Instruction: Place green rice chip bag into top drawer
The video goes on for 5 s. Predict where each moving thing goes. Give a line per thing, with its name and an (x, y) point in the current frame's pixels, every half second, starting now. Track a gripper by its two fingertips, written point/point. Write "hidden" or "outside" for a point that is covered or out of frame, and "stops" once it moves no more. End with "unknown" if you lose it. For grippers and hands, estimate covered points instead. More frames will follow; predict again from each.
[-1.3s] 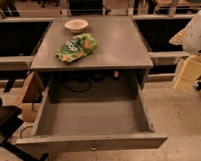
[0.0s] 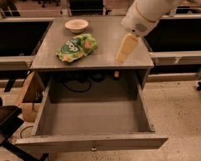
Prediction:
green rice chip bag: (76, 48) (76, 48) (76, 48) (76, 48) (76, 48) (76, 48) (74, 46) (75, 46) (76, 46) (89, 41) (95, 51)
robot gripper with yellow fingers: (117, 64)/(122, 23) (108, 62)/(109, 21) (102, 60)/(99, 21) (97, 58)/(91, 21) (92, 55)/(82, 22) (83, 55)/(73, 29) (77, 53)/(71, 37) (75, 47)/(73, 41) (75, 45)/(74, 42) (86, 40)/(84, 36) (92, 48)/(91, 45)

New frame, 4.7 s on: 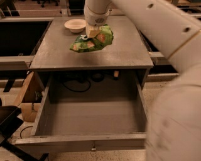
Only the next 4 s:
green rice chip bag: (93, 40) (96, 57) (99, 73) (99, 86) (93, 93) (94, 94) (99, 119) stops
robot gripper with yellow fingers: (90, 38)/(88, 35) (93, 53)/(92, 50) (97, 68)/(96, 65) (98, 81)/(97, 77) (92, 88)/(91, 84) (93, 89)/(92, 85) (94, 99)/(92, 76) (98, 108)/(94, 64) (101, 110)/(96, 57)

